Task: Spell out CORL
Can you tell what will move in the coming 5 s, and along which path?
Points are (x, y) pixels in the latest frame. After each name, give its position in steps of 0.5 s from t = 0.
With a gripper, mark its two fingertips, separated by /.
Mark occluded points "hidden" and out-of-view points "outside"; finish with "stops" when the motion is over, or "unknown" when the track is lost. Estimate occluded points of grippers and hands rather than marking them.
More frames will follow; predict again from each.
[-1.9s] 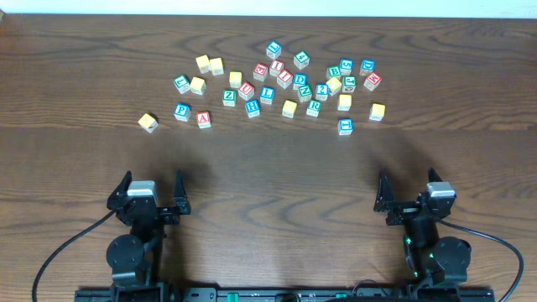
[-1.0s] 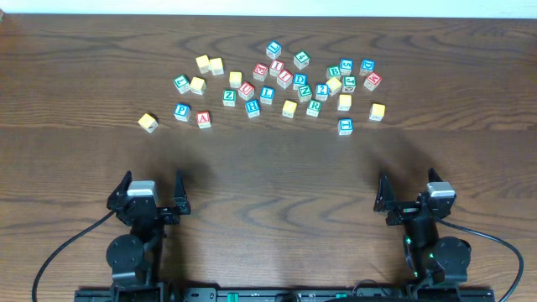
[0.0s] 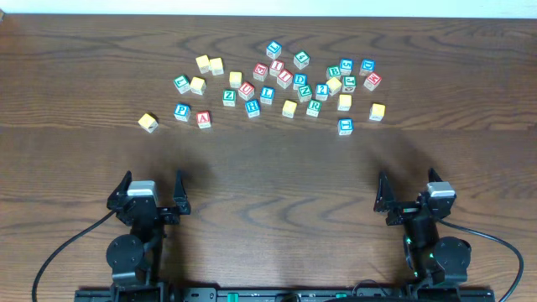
yellow letter block: (344, 102) (344, 102) (344, 102) (344, 102) (344, 102) (344, 102) (344, 102) (344, 102) (344, 102) (339, 101) (330, 99)
robot's left gripper: (132, 172)/(178, 171) (132, 172)/(178, 171) (132, 172)/(178, 171) (132, 171)/(178, 171) (118, 147)/(168, 146) (108, 80)/(160, 81) (140, 63)/(183, 64) (164, 69)/(204, 71) stops
robot's right gripper: (383, 172)/(427, 169) (383, 172)/(427, 169) (383, 172)/(427, 169) (383, 172)/(428, 169) (398, 161)/(448, 160) (401, 112)/(452, 108) (365, 72)/(406, 69) (353, 75)/(378, 76) (342, 93)/(360, 95) (336, 98)/(350, 99) (340, 100)/(347, 100)

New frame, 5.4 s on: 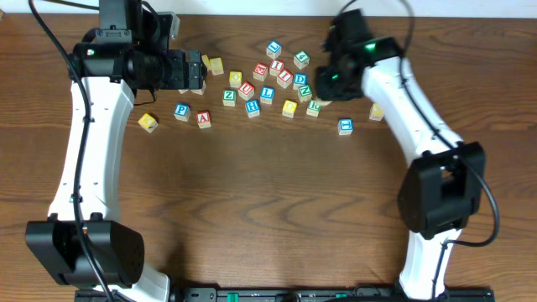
yellow letter block: (323, 97) hidden (253, 148) (250, 152) stops
robot's right gripper: (316, 94)/(323, 94) (259, 136)/(267, 136) (247, 146)/(254, 147) (242, 147)/(256, 149) (259, 118)/(278, 120) (306, 81)/(326, 84) (307, 93)/(326, 96) (300, 92)/(318, 95) (285, 101)/(303, 103) stops

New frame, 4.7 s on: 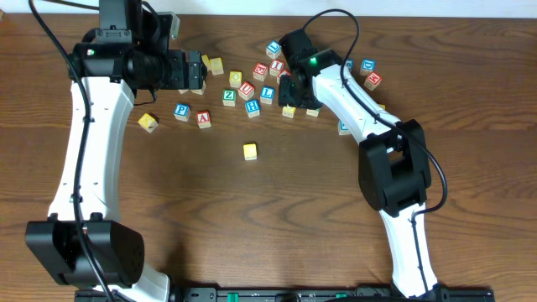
yellow letter block: (289, 109) (289, 109) (289, 109) (289, 110) (273, 139) (269, 147) stops
robot's right gripper: (284, 99)/(302, 102) (283, 105)/(300, 107) (284, 110)/(293, 111) (285, 113)/(291, 113) (265, 145)/(272, 143) (265, 151)/(274, 149) (261, 141)/(280, 138) (303, 94)/(324, 98) (304, 105)/(322, 108) (307, 106)/(319, 108) (311, 110)/(320, 111)

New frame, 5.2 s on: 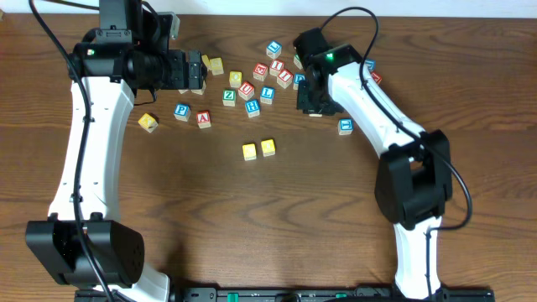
green R block: (315, 108) (288, 137) (283, 147) stops
blue L block: (267, 96) hidden hidden hidden (267, 96) (267, 96) hidden hidden (281, 99) (303, 124) (302, 143)
robot's right gripper: (310, 109)/(320, 109) (276, 142)/(285, 140) (278, 149)/(288, 147) (276, 142)/(295, 140) (259, 76)/(280, 76) (257, 88)/(274, 91) (258, 90)/(275, 92) (265, 91)/(273, 92) (278, 94)/(286, 94) (302, 121)/(310, 120) (297, 142)/(307, 141)

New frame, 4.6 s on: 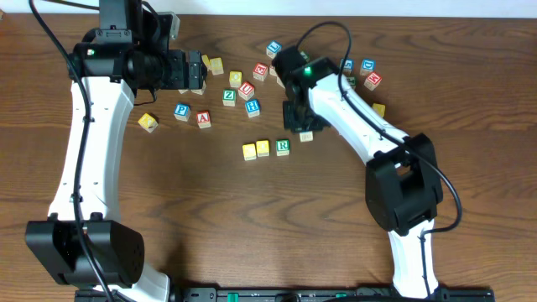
blue L block: (305, 133) (301, 146) (301, 145) (301, 145) (301, 145) (301, 145) (301, 145) (300, 145) (299, 145) stops
robot's left gripper: (164, 69)/(204, 71) (164, 69)/(204, 71) (164, 69)/(204, 71) (164, 69)/(204, 71) (166, 76)/(203, 77) (197, 129)/(198, 129) (227, 148)/(228, 148) (235, 151)/(236, 151) (237, 150)/(239, 150) (247, 149)/(249, 149) (249, 146)/(251, 146)
robot's right gripper: (300, 129)/(309, 128) (296, 142)/(306, 142) (292, 141)/(305, 140) (319, 113)/(333, 114) (315, 139)/(318, 139) (314, 146)/(317, 146) (313, 146)/(317, 146) (311, 145)/(314, 145) (307, 145)/(310, 145) (306, 145)/(310, 145) (301, 147)/(305, 147)

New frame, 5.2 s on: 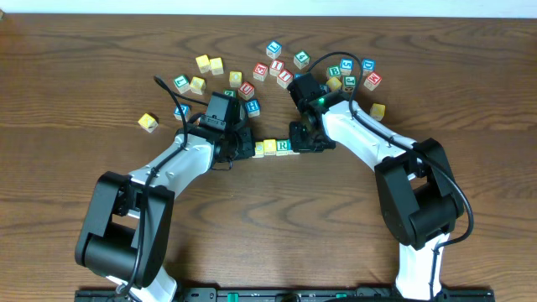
robot's left gripper: (250, 146)/(251, 146) (248, 140)/(250, 140) (248, 141)/(250, 141) (248, 141)/(249, 141) (207, 109)/(208, 109) (172, 108)/(173, 107) (167, 110)/(169, 110) (167, 110)/(169, 110) (167, 110)/(169, 110) (131, 81)/(139, 78) (99, 83)/(146, 68)
robot's right gripper: (302, 147)/(305, 147) (300, 140)/(303, 140) (300, 141)/(305, 141) (309, 139)/(314, 140) (301, 108)/(305, 108) (268, 119)/(271, 119) (268, 129)/(268, 129) (268, 130)/(268, 130) (268, 130)/(268, 130) (299, 87)/(302, 87) (376, 81)/(425, 89)

